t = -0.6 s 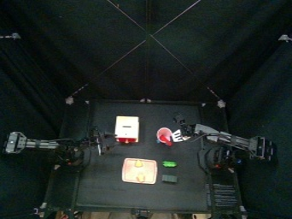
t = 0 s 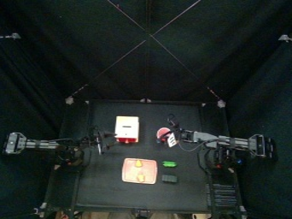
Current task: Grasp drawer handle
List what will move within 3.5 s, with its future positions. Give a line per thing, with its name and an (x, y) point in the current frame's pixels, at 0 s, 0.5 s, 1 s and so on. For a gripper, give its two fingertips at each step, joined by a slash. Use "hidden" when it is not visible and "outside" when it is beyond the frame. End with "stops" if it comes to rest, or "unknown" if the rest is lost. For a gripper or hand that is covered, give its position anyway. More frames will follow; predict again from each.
left gripper: (117, 143)/(117, 135) (117, 145)/(116, 138) (117, 147)/(116, 141) (121, 148)/(119, 143) (127, 146)/(123, 143) (129, 144)/(124, 142) stops
right gripper: (158, 138)/(159, 139) (151, 134)/(152, 136) (144, 131)/(144, 133) (136, 129)/(136, 130) (132, 126)/(132, 128) stops

